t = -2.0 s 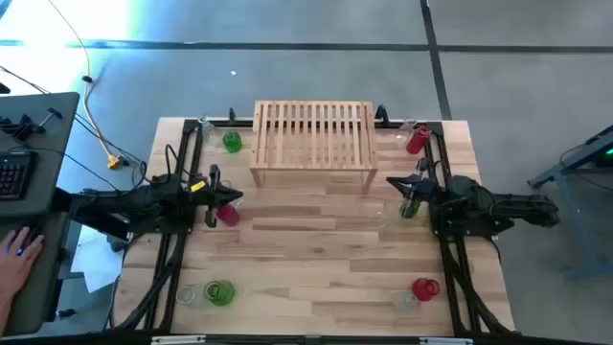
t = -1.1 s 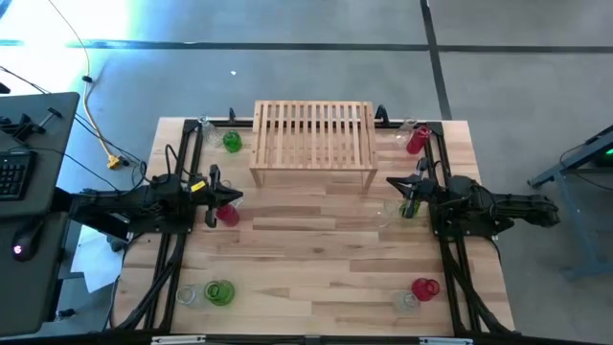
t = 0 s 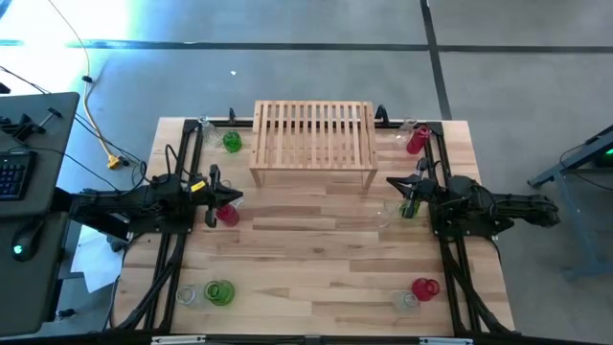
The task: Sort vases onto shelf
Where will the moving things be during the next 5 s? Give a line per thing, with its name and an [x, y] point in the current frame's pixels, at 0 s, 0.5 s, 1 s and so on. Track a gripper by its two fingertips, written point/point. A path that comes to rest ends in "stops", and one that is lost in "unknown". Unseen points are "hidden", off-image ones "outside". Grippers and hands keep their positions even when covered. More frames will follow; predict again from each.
clear glass vase: [388, 213] [388, 213] [388, 213] [388, 213] [388, 213] [388, 213] [388, 213] [388, 213] [388, 213] [388, 211] [372, 172]
robot's right gripper: [386, 179]/[386, 179] [386, 179]/[386, 179] [389, 176]/[389, 176] [398, 173]/[398, 173] [384, 181]/[384, 177] [384, 195]/[389, 182] [387, 214]/[393, 198] [387, 216]/[393, 200] [386, 215]/[392, 203] [388, 218]/[392, 208] [380, 179]/[384, 168]

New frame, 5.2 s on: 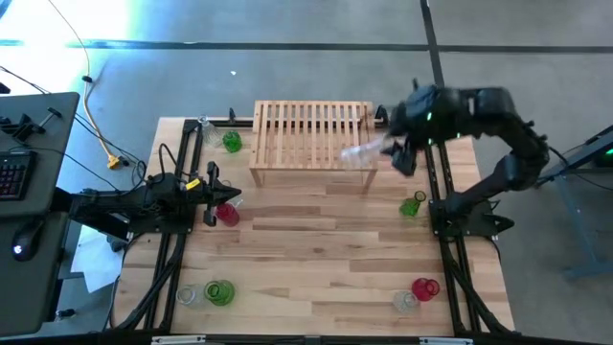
clear glass vase: [364, 152] [353, 119] [357, 114] [361, 113] [363, 115] [364, 116] [367, 117] stops
robot's right gripper: [381, 148]/[385, 137] [365, 118]/[369, 107] [367, 108]/[371, 98] [371, 111]/[376, 101] [371, 112]/[376, 100] [370, 112]/[376, 101] [368, 114]/[376, 101] [369, 110]/[376, 96] [368, 104]/[375, 88] [385, 126]/[387, 122] [376, 136]/[377, 136]

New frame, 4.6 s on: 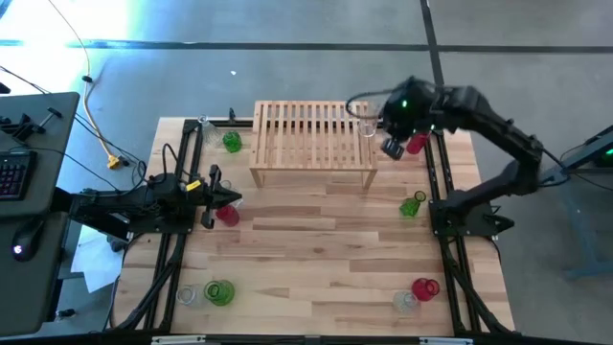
clear glass vase: [371, 118] [371, 118] [371, 118] [370, 117] [366, 113] [360, 110] [360, 108] [359, 107] [360, 104] stops
robot's right gripper: [384, 132]/[384, 131] [377, 134]/[377, 134] [373, 127]/[373, 127] [372, 126]/[372, 126] [376, 121]/[376, 121] [370, 120]/[370, 120] [360, 123]/[360, 123] [359, 117]/[359, 117] [361, 113]/[361, 113] [367, 138]/[367, 138] [362, 158]/[362, 158]

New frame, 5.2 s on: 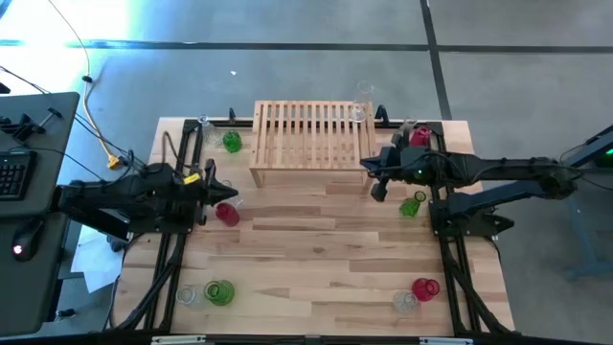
robot's left gripper: [239, 194]/[239, 194] [240, 205]/[241, 211] [222, 208]/[225, 217] [238, 216]/[239, 225] [279, 221]/[279, 223] [280, 197]/[280, 197] stops
robot's right gripper: [359, 163]/[359, 163] [356, 173]/[356, 173] [356, 176]/[356, 176] [388, 146]/[391, 143] [413, 131]/[425, 126] [409, 130]/[421, 128] [416, 133]/[430, 131] [420, 131]/[434, 132] [418, 134]/[432, 136] [415, 132]/[428, 134] [420, 128]/[431, 131]

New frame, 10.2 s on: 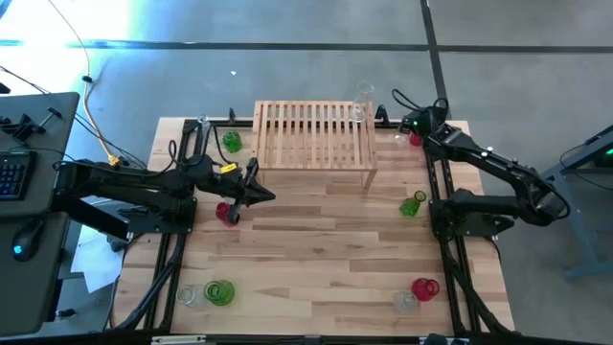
robot's right gripper: [427, 121]/[428, 121] [416, 120]/[416, 120] [408, 101]/[408, 101] [427, 106]/[427, 106] [429, 107]/[429, 107] [426, 114]/[426, 114] [425, 118]/[425, 118] [425, 117]/[425, 117] [426, 118]/[426, 118] [427, 122]/[427, 122] [426, 127]/[426, 127]

